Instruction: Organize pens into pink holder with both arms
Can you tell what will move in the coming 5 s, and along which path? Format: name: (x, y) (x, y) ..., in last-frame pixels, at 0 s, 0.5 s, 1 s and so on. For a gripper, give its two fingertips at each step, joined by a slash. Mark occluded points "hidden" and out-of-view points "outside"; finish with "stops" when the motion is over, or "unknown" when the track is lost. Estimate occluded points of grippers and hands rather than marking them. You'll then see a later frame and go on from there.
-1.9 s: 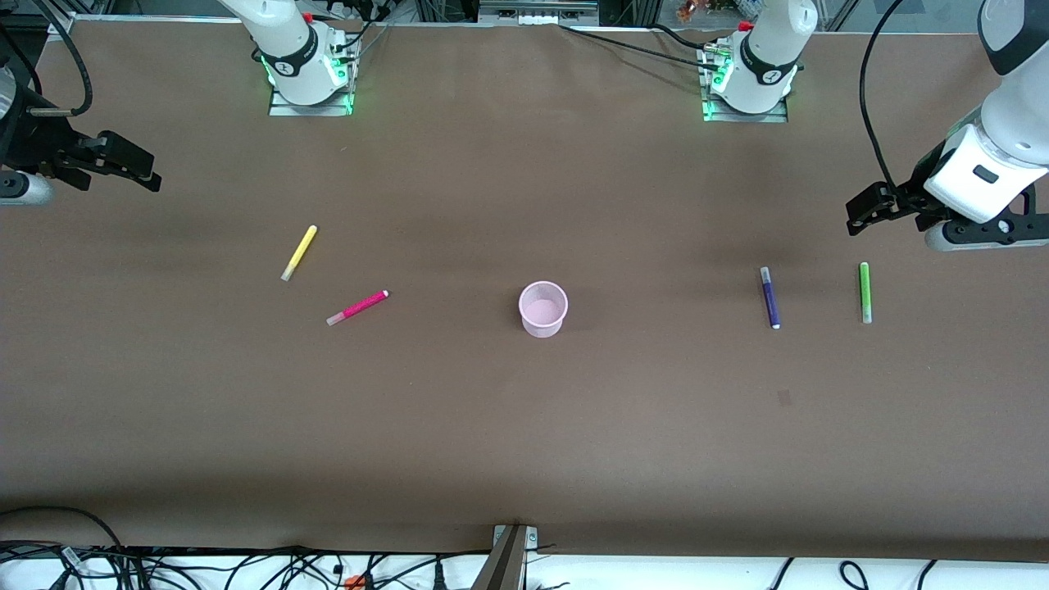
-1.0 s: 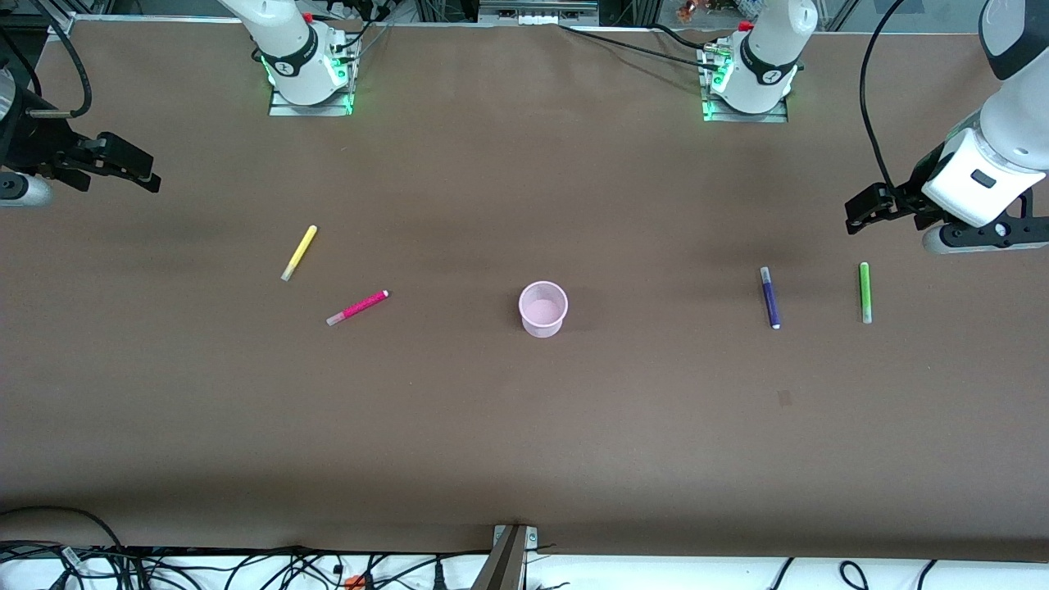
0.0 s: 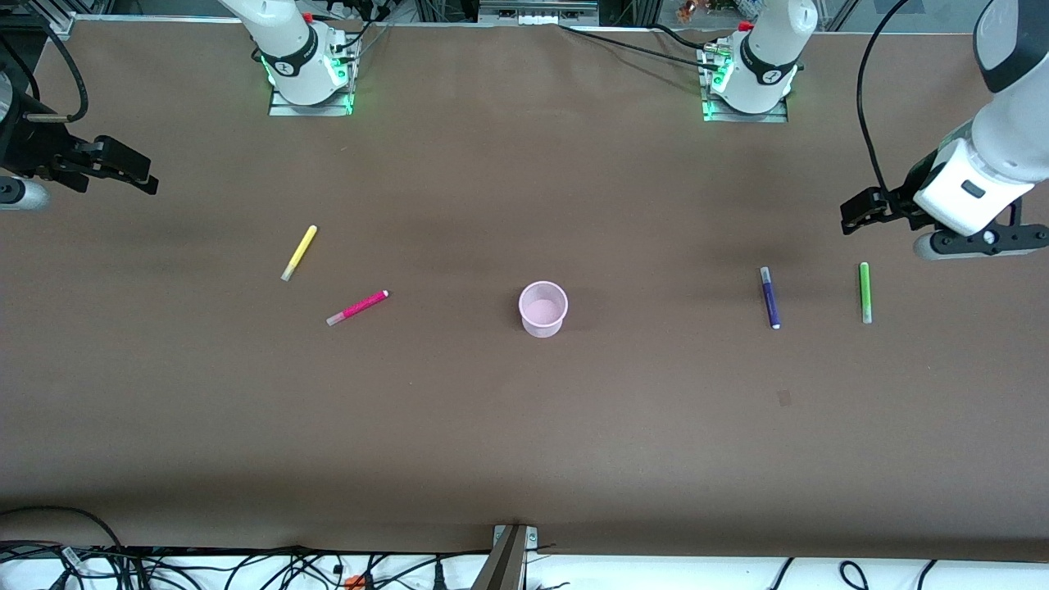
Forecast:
purple pen: (770, 298) (770, 298) (770, 298) (770, 298) (770, 298) (770, 298) (772, 296) (792, 292) (799, 292) (763, 293) (707, 304)
pink pen: (357, 308) (357, 308) (357, 308) (357, 308) (357, 308) (357, 308) (357, 308) (357, 308) (359, 307) (378, 296) (417, 278)
robot's left gripper: (844, 227)/(906, 224) (814, 259)/(868, 256) (783, 303)/(831, 299) (762, 309)/(806, 307) (757, 316)/(797, 314) (765, 317)/(776, 316) (767, 316)/(775, 316) (787, 311)/(796, 311) (793, 311)/(802, 314) (762, 310)/(768, 315) (692, 311)/(695, 320)
robot's right gripper: (89, 186)/(152, 189) (90, 187)/(153, 190) (87, 192)/(150, 195) (92, 213)/(156, 214) (145, 258)/(201, 259) (224, 255)/(271, 270) (320, 286)/(350, 316) (356, 282)/(379, 313) (366, 290)/(379, 309) (384, 291)/(388, 297) (428, 272)/(432, 279)

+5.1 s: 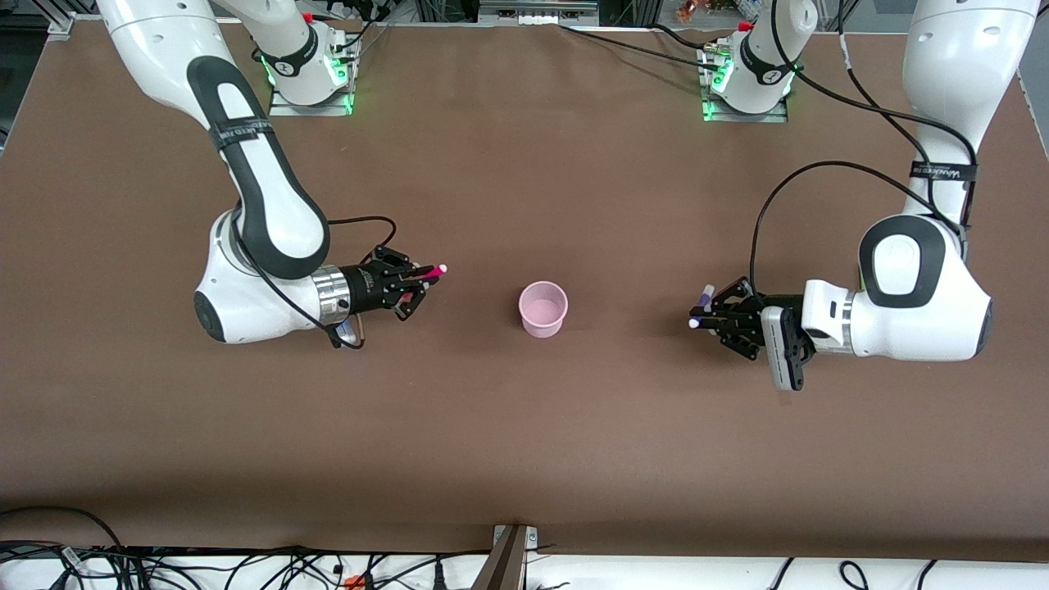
purple pen: (701, 306) (668, 326) (592, 326) (542, 309) stops
pink pen: (421, 277) (429, 264) (423, 263) (430, 270) (434, 270) (445, 275) (494, 280) (549, 278) (561, 281) (555, 296) (551, 305)
robot's left gripper: (690, 313)/(692, 322) (662, 328)/(663, 338) (584, 323)/(584, 333) (532, 303)/(531, 313) (527, 276)/(526, 288) (569, 263)/(567, 311) (687, 243)/(685, 298) (775, 248)/(799, 297) (809, 260)/(865, 293) (864, 252)/(936, 261) (857, 218)/(924, 219)
robot's right gripper: (432, 271)/(435, 279) (438, 255)/(441, 264) (432, 250)/(435, 261) (437, 255)/(439, 265) (440, 254)/(442, 265) (448, 259)/(450, 269) (500, 266)/(502, 276) (569, 263)/(570, 272) (572, 266)/(573, 275) (565, 273)/(566, 283) (529, 275)/(536, 313)

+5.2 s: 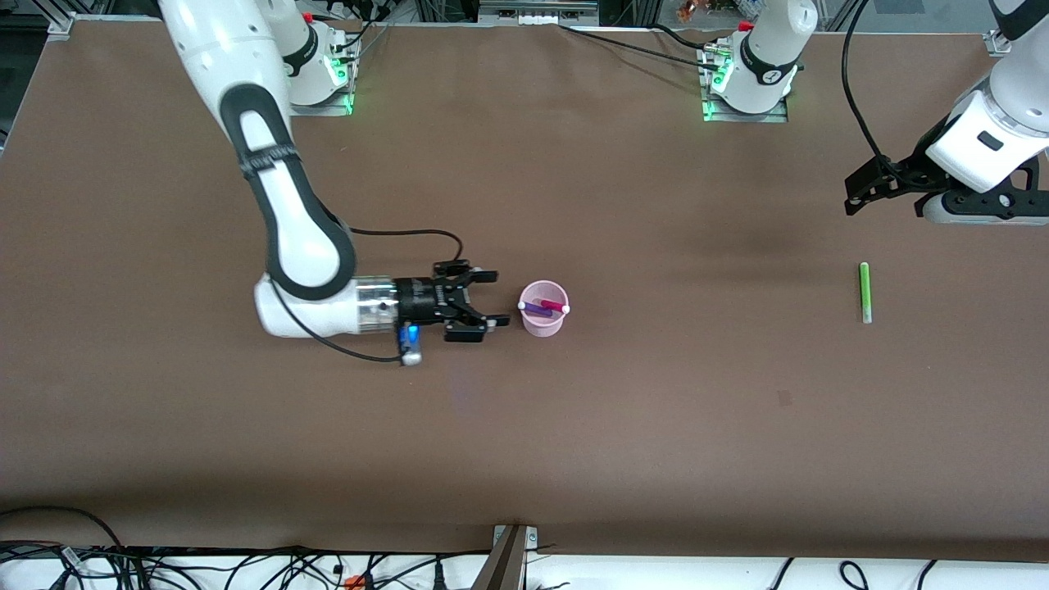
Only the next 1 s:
robot's right gripper: (494, 279)/(506, 318) (332, 290)/(362, 316) (204, 270)/(260, 275)

